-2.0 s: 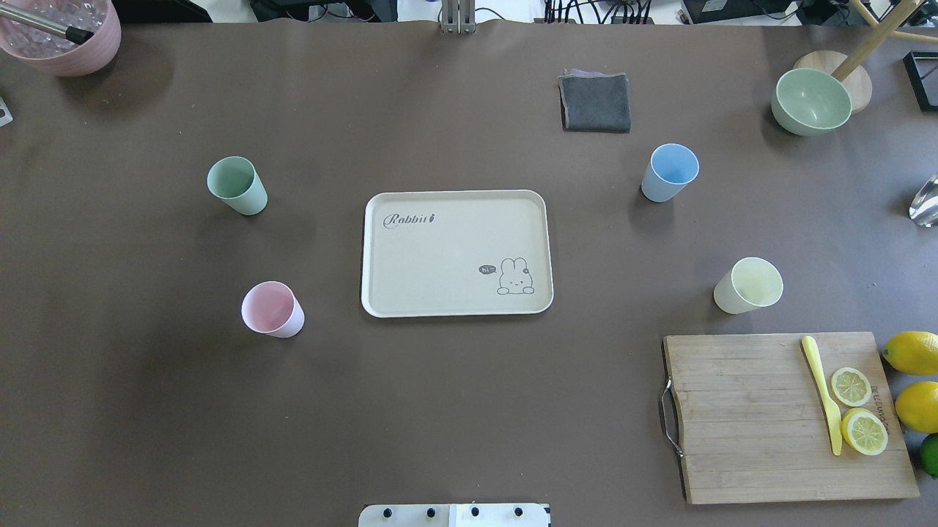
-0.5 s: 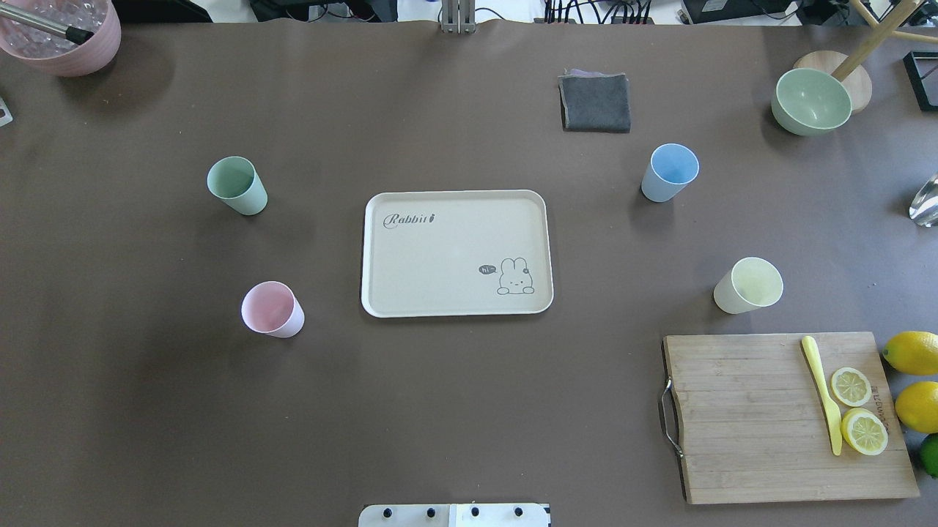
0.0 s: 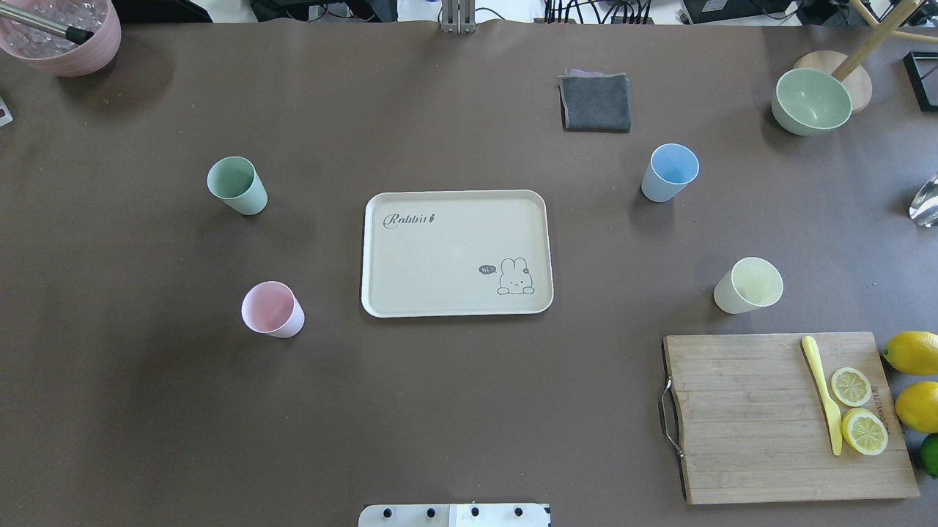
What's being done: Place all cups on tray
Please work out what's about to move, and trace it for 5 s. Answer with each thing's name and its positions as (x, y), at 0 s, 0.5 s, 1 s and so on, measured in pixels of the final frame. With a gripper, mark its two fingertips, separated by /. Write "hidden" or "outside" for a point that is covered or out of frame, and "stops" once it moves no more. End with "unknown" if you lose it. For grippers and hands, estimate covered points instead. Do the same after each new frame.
pale yellow cup: (749, 285) (749, 285) (749, 285) (749, 285) (749, 285) (749, 285) (749, 285) (749, 285) (743, 280) (716, 264) (637, 232)
robot's right gripper: outside outside outside (845, 165)/(899, 159) (769, 216)/(820, 208) (767, 265)/(820, 254) (758, 279)/(810, 270) (755, 284)/(799, 277) (764, 277)/(770, 277) (747, 265)/(750, 265) (655, 231)/(657, 231)

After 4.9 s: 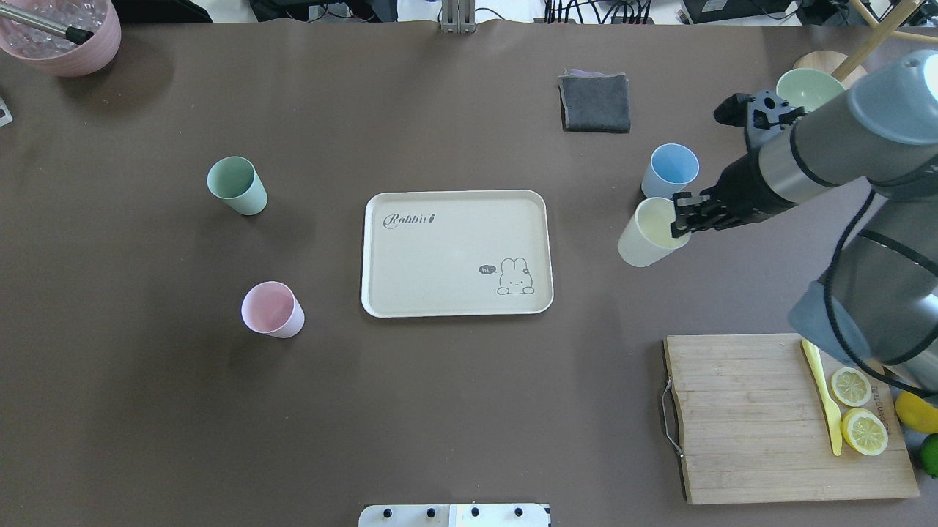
pale yellow cup: (654, 231) (553, 238) (513, 241) (513, 252) stops
robot's left gripper: outside outside/(34, 147) (52, 187)/(107, 180) (85, 198)/(141, 192) (92, 193)/(149, 188) (131, 221)/(188, 216) (187, 270)/(243, 266) (219, 295)/(265, 293) (228, 299)/(266, 298) (240, 313)/(275, 312) (260, 308)/(261, 308)
robot's right gripper: (676, 234)/(678, 234) (564, 241)/(567, 241) (535, 241)/(537, 241) (534, 250)/(537, 250) (531, 252)/(535, 252) (513, 242)/(550, 242) (523, 201)/(579, 206) (544, 174)/(601, 182) (559, 155)/(615, 166) (571, 143)/(627, 156) (604, 128)/(661, 142)

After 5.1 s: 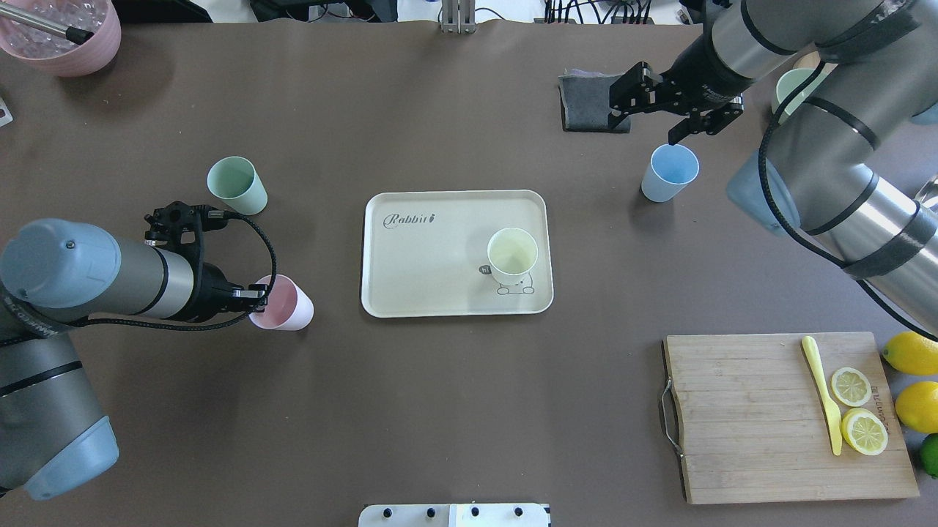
pink cup: (280, 303) (319, 275) (354, 267) (378, 271) (398, 275) (400, 272) stops
blue cup: (670, 173) (670, 173) (670, 173) (670, 173) (670, 173) (670, 173) (670, 173) (670, 173) (670, 173) (661, 164) (636, 148)
robot's left gripper: (260, 305)/(262, 305) (299, 276)/(301, 276) (346, 281)/(348, 280) (370, 282)/(372, 282) (376, 282)/(378, 281) (375, 276)/(377, 276) (373, 269)/(386, 267) (348, 265)/(402, 256) (344, 256)/(399, 248) (342, 252)/(398, 244) (329, 230)/(385, 224)
robot's right gripper: (610, 127)/(666, 140) (668, 137)/(723, 144) (691, 144)/(745, 148) (696, 147)/(750, 150) (692, 152)/(746, 154) (692, 155)/(745, 157) (689, 155)/(743, 156) (679, 161)/(732, 161) (672, 173)/(713, 172) (685, 167)/(688, 167) (658, 142)/(660, 142)

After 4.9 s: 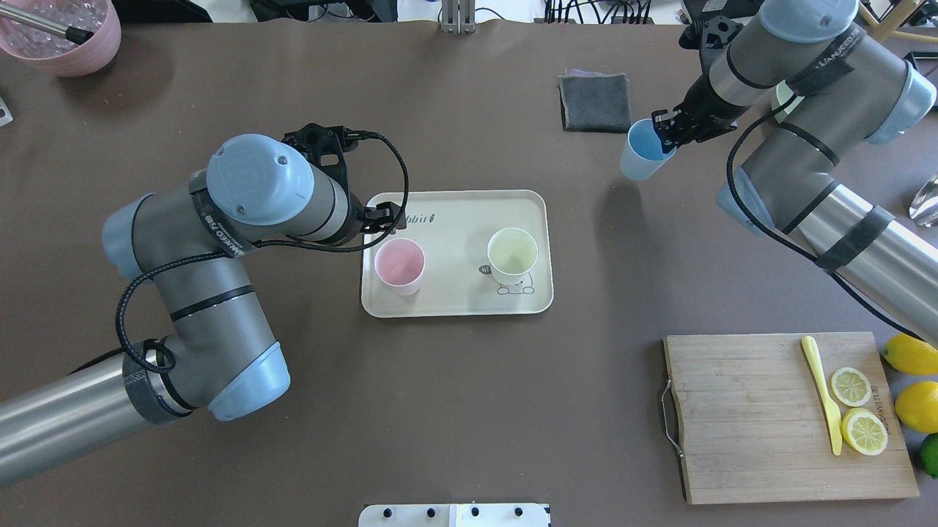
blue cup: (648, 149) (578, 140) (521, 168) (504, 202) stops
robot's left gripper: (333, 235)/(389, 229) (297, 196)/(354, 192) (243, 155)/(300, 154) (229, 142)/(287, 141) (221, 146)/(278, 147) (202, 153)/(258, 158) (176, 142)/(229, 152) (180, 147)/(229, 156) (183, 156)/(231, 164) (198, 180)/(242, 186) (224, 187)/(227, 188)
robot's right gripper: (666, 147)/(667, 147) (605, 129)/(607, 129) (539, 168)/(540, 168) (525, 202)/(527, 202) (523, 196)/(533, 197) (512, 166)/(557, 168) (518, 137)/(573, 143) (533, 119)/(588, 127) (541, 111)/(596, 120) stops

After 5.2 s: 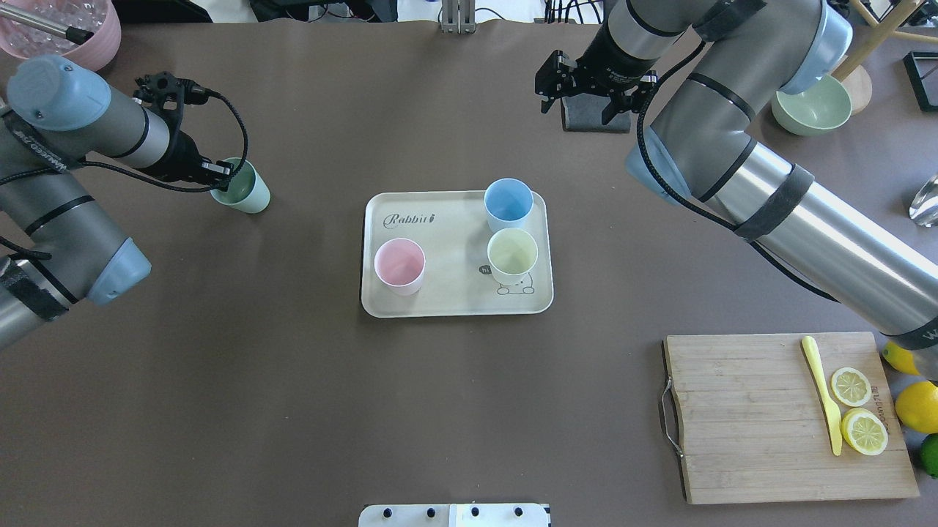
green cup: (239, 186) (252, 157) (337, 177) (391, 196) (400, 200) (400, 207) stops
robot's left gripper: (219, 177)/(220, 177) (240, 154)/(242, 154) (330, 191)/(331, 191) (377, 201)/(378, 201) (379, 203)/(381, 203) (380, 212)/(382, 212) (360, 204)/(397, 200) (282, 123)/(338, 123) (102, 51)/(160, 69) outside/(33, 97) outside
robot's right gripper: (544, 111)/(600, 120) (547, 113)/(603, 122) (560, 114)/(615, 124) (567, 112)/(622, 122) (569, 112)/(624, 122) (570, 113)/(625, 123) (572, 112)/(627, 122) (613, 104)/(669, 113) (755, 127)/(815, 124) (932, 146)/outside outside

